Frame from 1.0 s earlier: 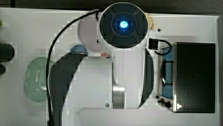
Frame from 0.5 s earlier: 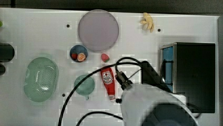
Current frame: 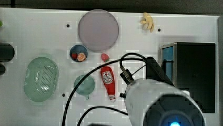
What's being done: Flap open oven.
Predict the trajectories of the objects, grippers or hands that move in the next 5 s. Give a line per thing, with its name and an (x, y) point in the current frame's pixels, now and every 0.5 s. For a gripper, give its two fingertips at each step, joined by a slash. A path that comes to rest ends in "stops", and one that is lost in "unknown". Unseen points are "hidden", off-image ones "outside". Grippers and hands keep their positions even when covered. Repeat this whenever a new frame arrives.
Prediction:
blue oven door with black handle: (167, 72) (167, 72) (167, 72) (167, 72) (167, 72) (167, 72) (167, 72) (166, 72) (156, 72) (149, 72) (148, 72)
gripper: (138, 94)/(130, 82) (139, 88)/(134, 82) (160, 84)/(153, 81) (179, 76)/(173, 75) (177, 78)/(172, 77) (172, 77)/(166, 77) (172, 77)/(166, 76) (163, 74)/(157, 74) (149, 72)/(144, 72) (136, 75)/(132, 75) (135, 74)/(131, 75)

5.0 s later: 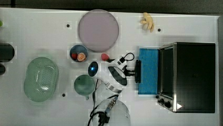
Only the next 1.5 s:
gripper: (135, 74)/(131, 74) (127, 63)/(123, 61) (124, 67)/(120, 63) (127, 79)/(122, 73)

